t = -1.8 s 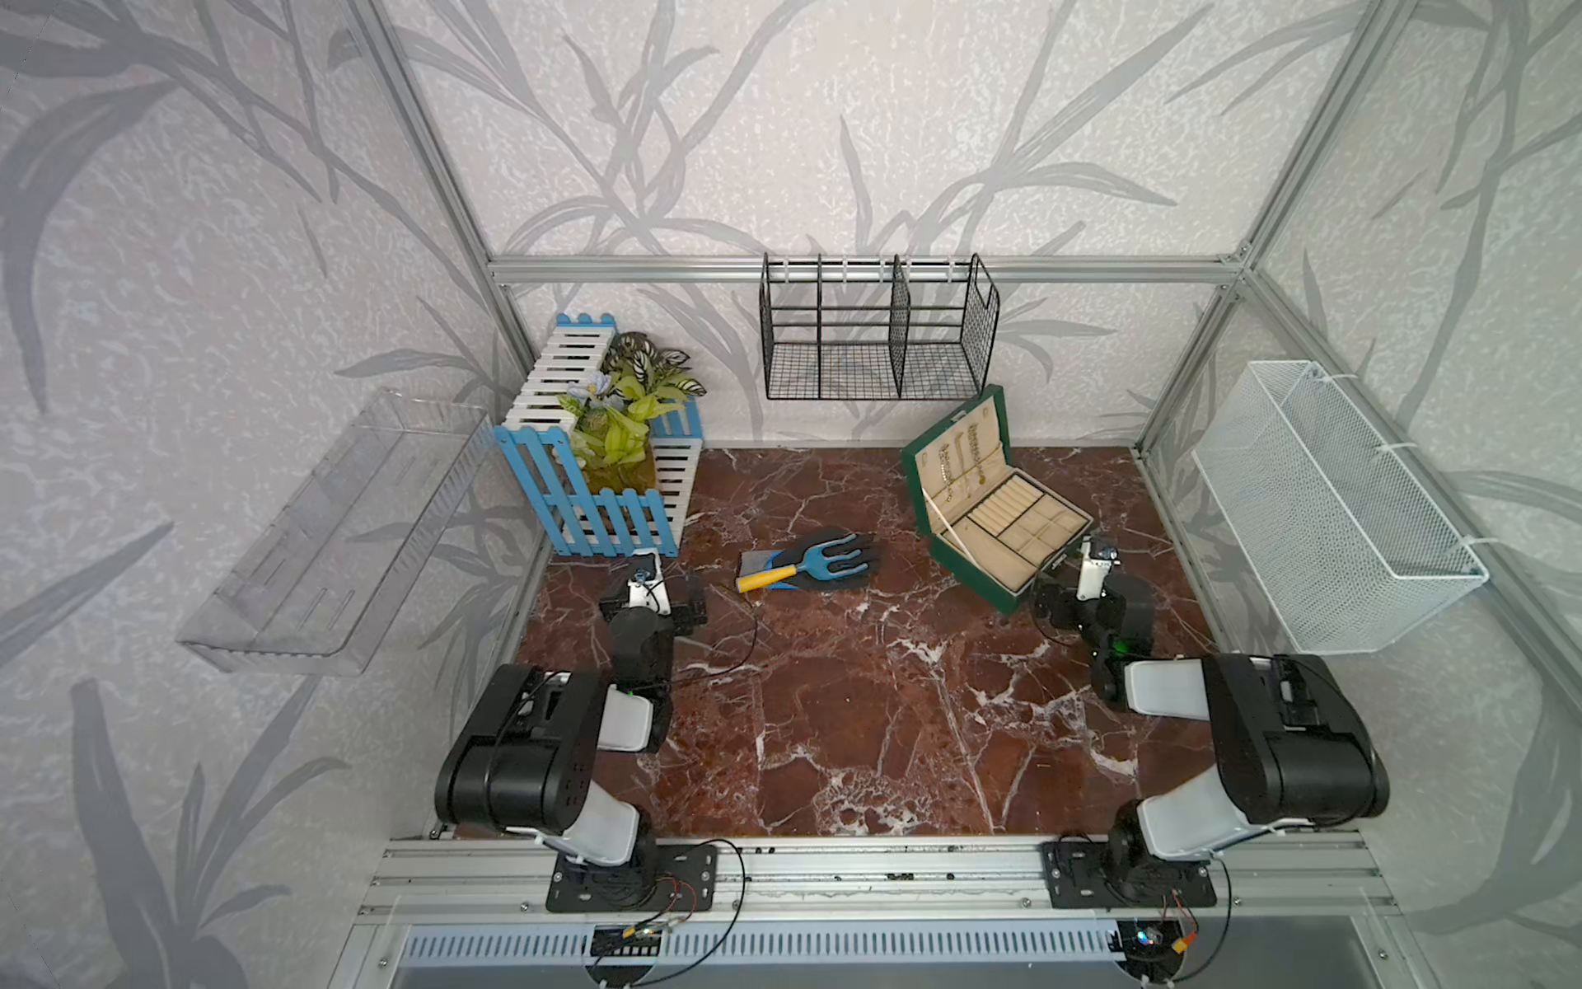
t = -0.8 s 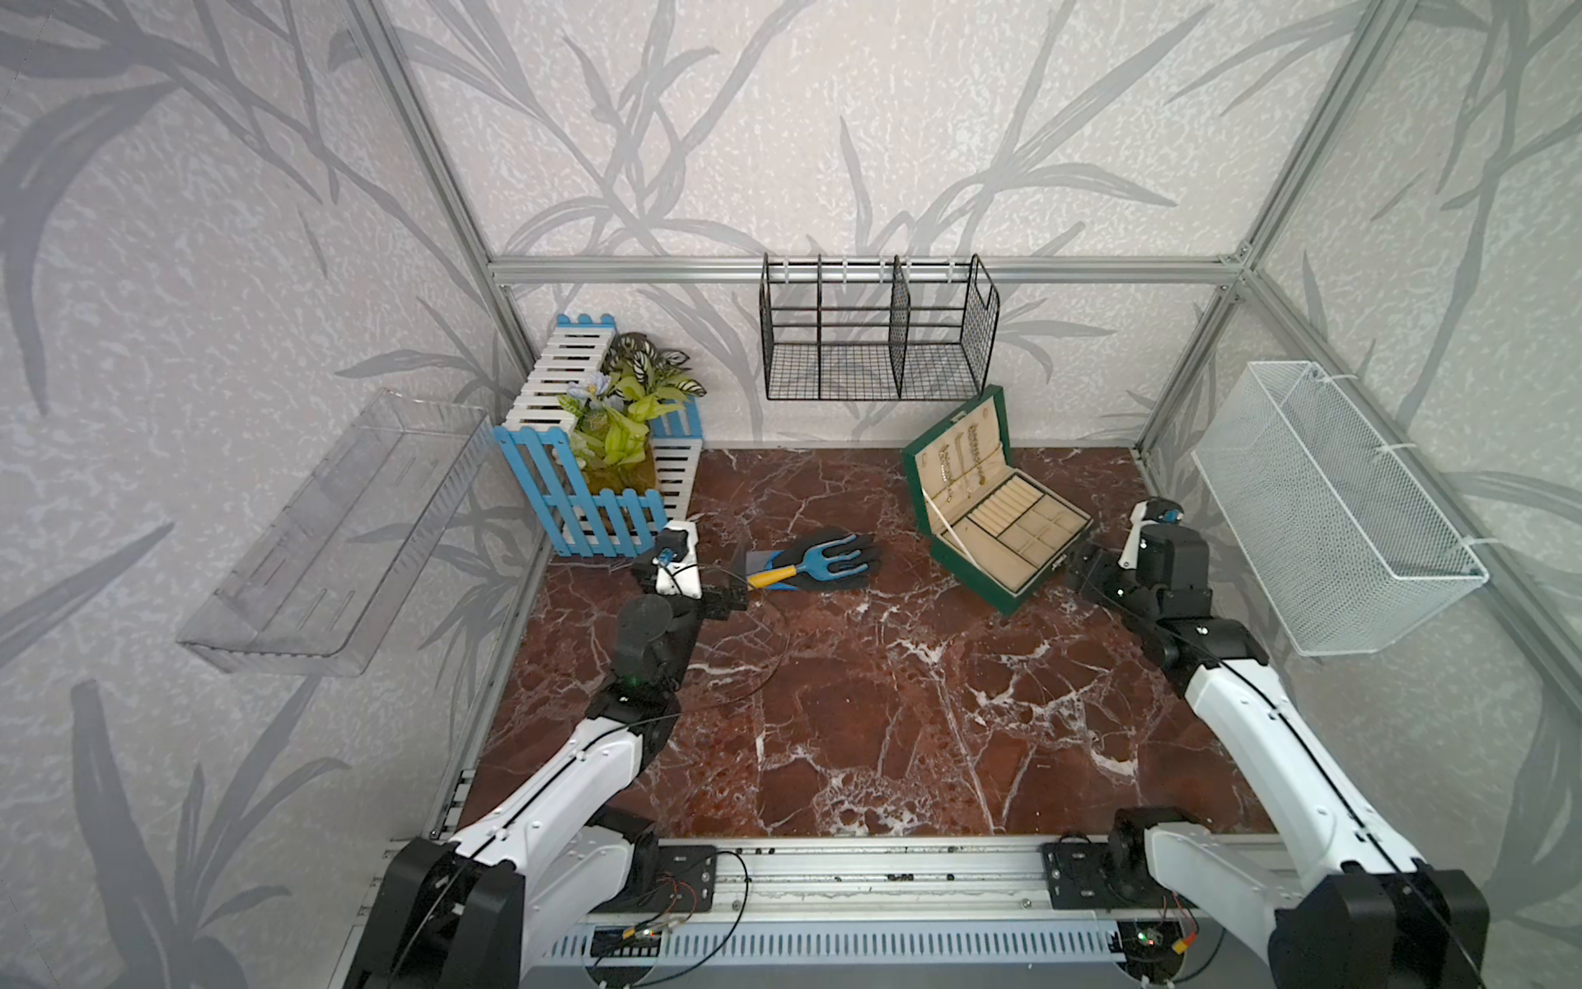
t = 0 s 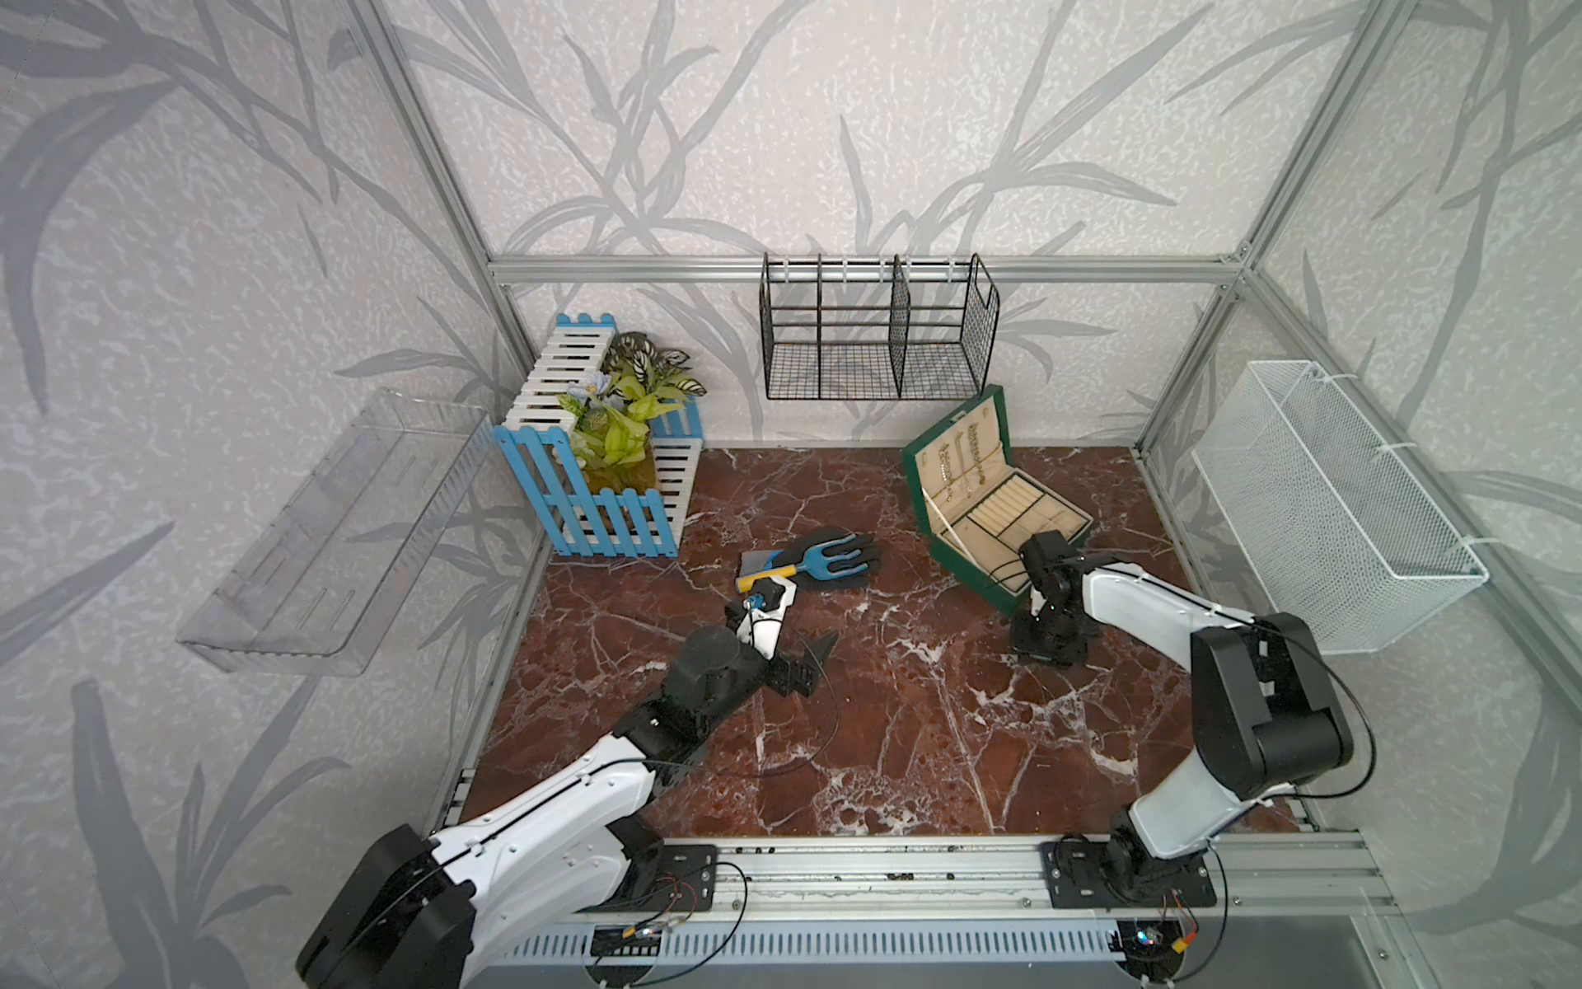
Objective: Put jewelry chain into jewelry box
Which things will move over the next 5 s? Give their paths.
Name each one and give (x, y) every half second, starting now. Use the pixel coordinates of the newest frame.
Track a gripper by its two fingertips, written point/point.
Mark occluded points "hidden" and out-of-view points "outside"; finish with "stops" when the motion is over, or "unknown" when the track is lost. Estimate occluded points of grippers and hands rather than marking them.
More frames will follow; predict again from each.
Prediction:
thin jewelry chain: (1016, 663) (1016, 663) (1016, 663) (974, 668) (965, 666) (968, 664) (976, 661) stops
left gripper: (835, 635)/(808, 690) (835, 638)/(811, 692) (838, 640)/(811, 692) (853, 658)/(821, 707) (918, 672)/(895, 707) (955, 674)/(933, 706) (972, 670)/(948, 703) (983, 667)/(959, 699) (990, 665)/(967, 693) stops
right gripper: (1016, 655)/(1023, 633) (1013, 655)/(1021, 640) (1009, 655)/(1016, 645) (969, 663)/(972, 650) (962, 657)/(964, 647) (967, 648)/(969, 638) (976, 634)/(978, 624) (981, 623)/(984, 613) (985, 615)/(988, 605) stops

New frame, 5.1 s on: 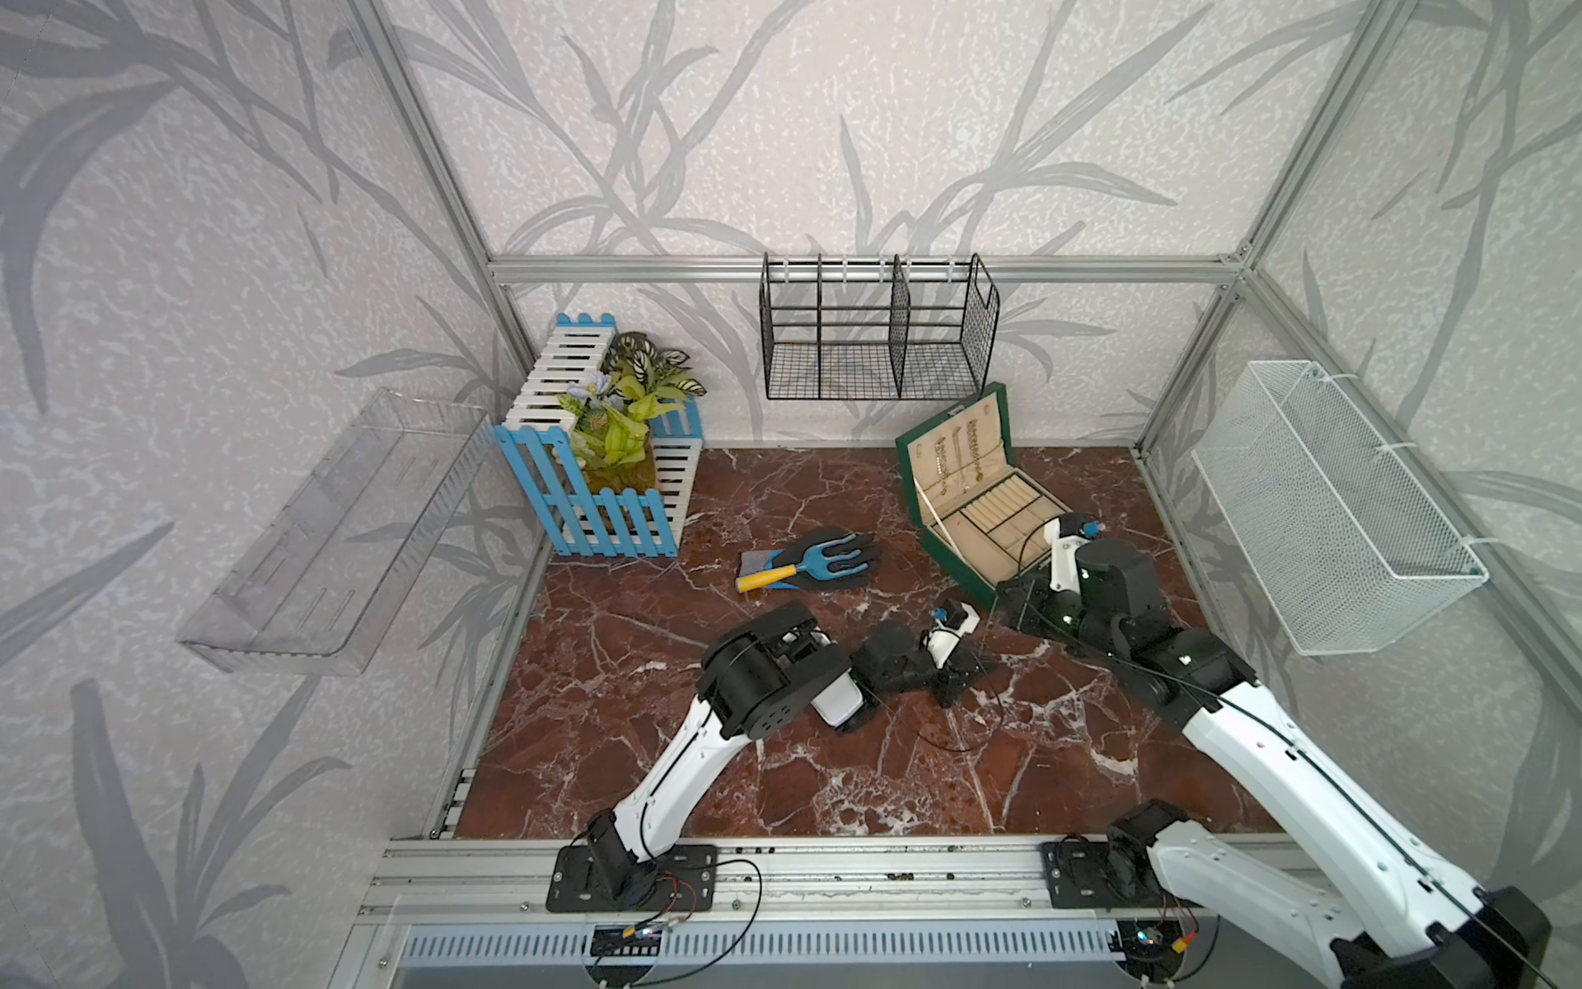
green jewelry box: (989, 497) (989, 497) (989, 497) (989, 497) (989, 497) (989, 497) (989, 497) (989, 497) (970, 516) (950, 535) (920, 571)
thin jewelry chain: (986, 655) (947, 668) (925, 653) (933, 645) (950, 644) (964, 648) (934, 650) hidden hidden hidden hidden
left gripper: (991, 658)/(972, 682) (947, 655)/(934, 675) (922, 635)/(912, 650) (936, 613)/(927, 626) (955, 615)/(946, 628) (969, 628)/(962, 638) (942, 630)/(932, 643) (959, 537)/(952, 551) (940, 562)/(933, 577) (921, 588)/(913, 603) (885, 601)/(877, 616)
right gripper: (994, 606)/(996, 596) (1018, 618)/(1023, 596) (974, 665)/(972, 643) (949, 673)/(941, 649) (957, 654)/(950, 628) (972, 635)/(966, 608) (986, 643)/(981, 613) (1004, 650)/(1013, 621) (1006, 639)/(1015, 607) (1008, 628)/(1016, 594) (999, 627)/(1000, 592)

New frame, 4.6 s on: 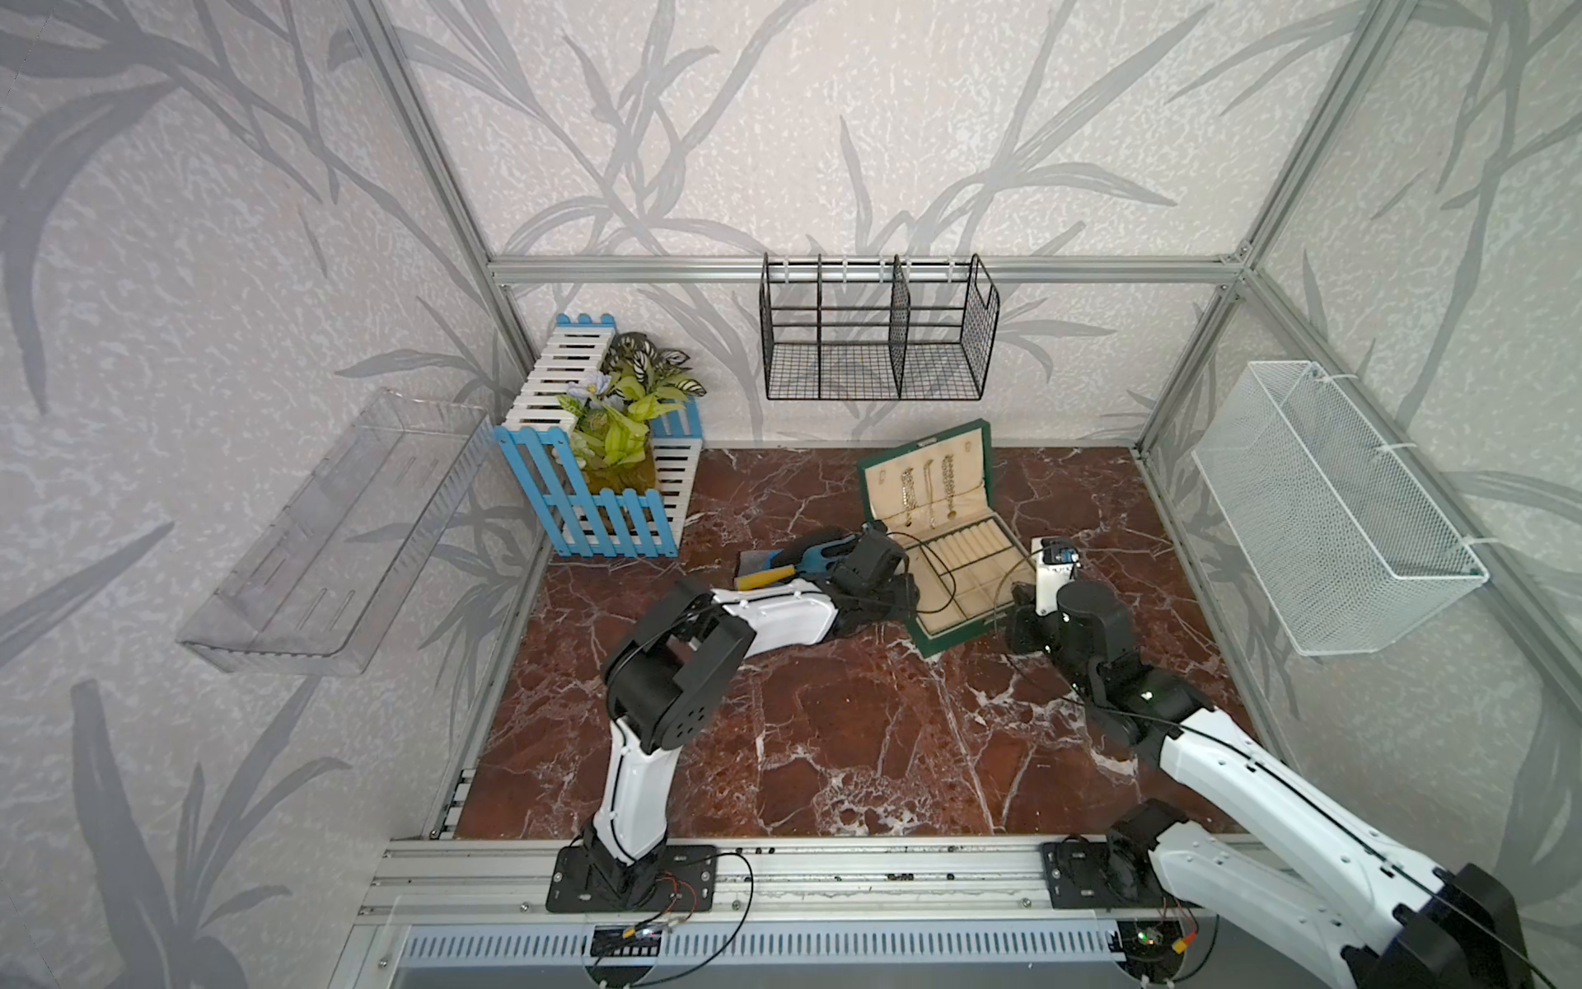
green jewelry box: (947, 539) (913, 579) (879, 619) (865, 635) stops
left gripper: (917, 593)/(910, 608) (877, 603)/(868, 619) (837, 612)/(827, 629) (853, 600)/(843, 613) (885, 585)/(875, 596) (898, 579)/(888, 588) (899, 579)/(890, 588) (892, 574)/(882, 584) (879, 565)/(870, 575) (865, 557)/(858, 567) (862, 570)/(854, 580)
right gripper: (1009, 626)/(1016, 591) (996, 628)/(996, 592) (984, 630)/(977, 593) (973, 632)/(961, 596) (965, 636)/(954, 603) (962, 639)/(952, 607) (962, 640)/(952, 610) (955, 630)/(945, 602) (944, 614)/(935, 588) (934, 598)/(924, 574) (904, 568)/(897, 550)

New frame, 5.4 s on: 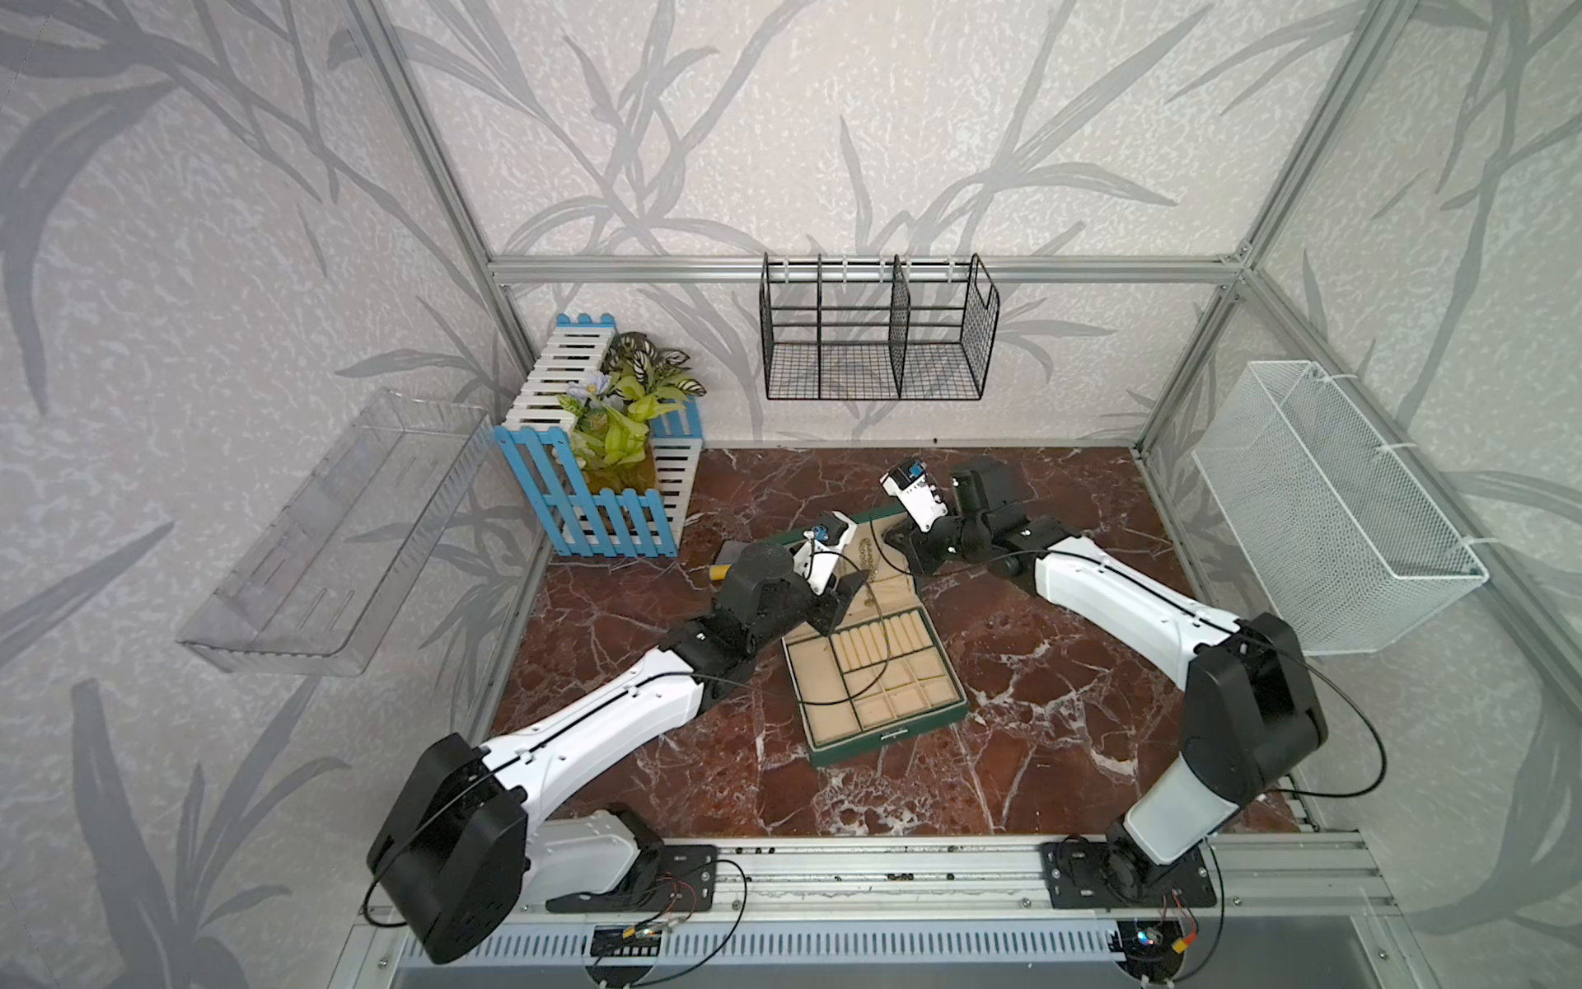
left gripper: (868, 574)/(860, 584) (872, 576)/(865, 586) (873, 576)/(865, 586) (873, 576)/(865, 586) (873, 576)/(865, 586) (902, 544)/(895, 556) (909, 535)/(901, 547) (908, 533)/(899, 545) (907, 534)/(897, 546) (907, 541)/(897, 554) (904, 556)/(894, 568)
right gripper: (892, 546)/(885, 534) (903, 542)/(896, 528) (907, 559)/(900, 544) (905, 565)/(898, 550) (909, 576)/(903, 559) (947, 616)/(940, 597) (960, 631)/(953, 612) (964, 639)/(958, 621) (969, 644)/(964, 626) stops

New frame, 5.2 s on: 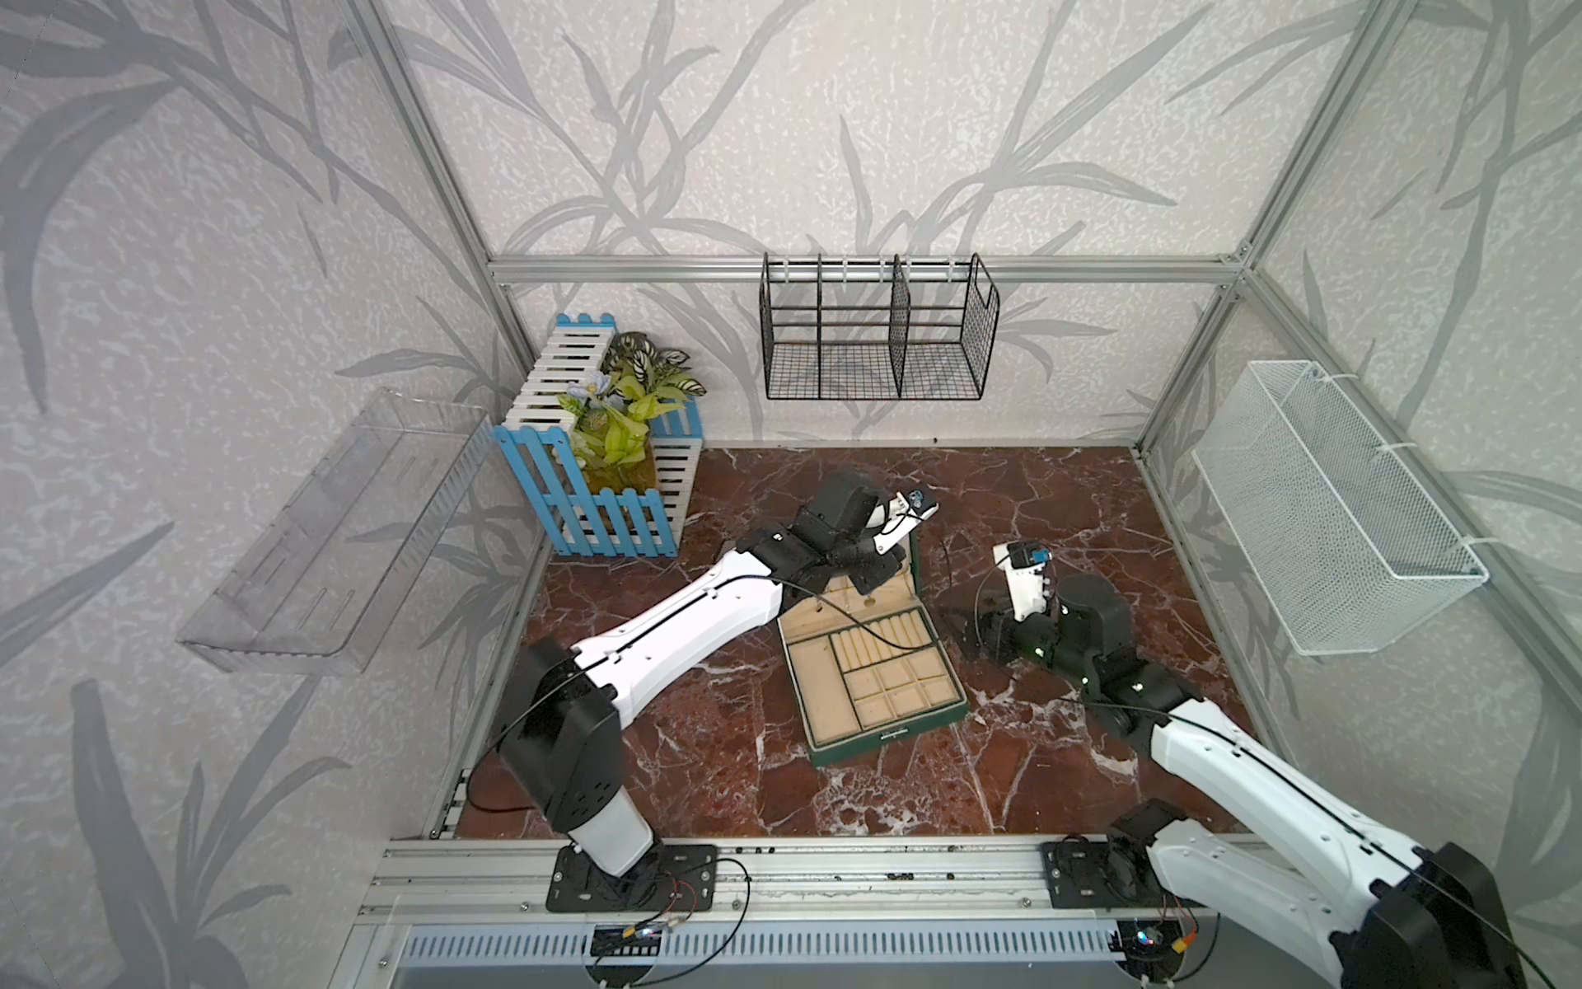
left gripper: (902, 561)/(892, 574) (900, 577)/(890, 588) (898, 593)/(888, 603) (896, 597)/(886, 607) (894, 598)/(884, 607) (892, 597)/(882, 607) (889, 591)/(879, 601) stops
right gripper: (976, 635)/(974, 613) (963, 634)/(958, 613) (949, 633)/(943, 613) (945, 632)/(938, 612) (943, 631)/(936, 611) (936, 627)/(928, 607) (910, 608)/(903, 588) (898, 595)/(893, 578) stops

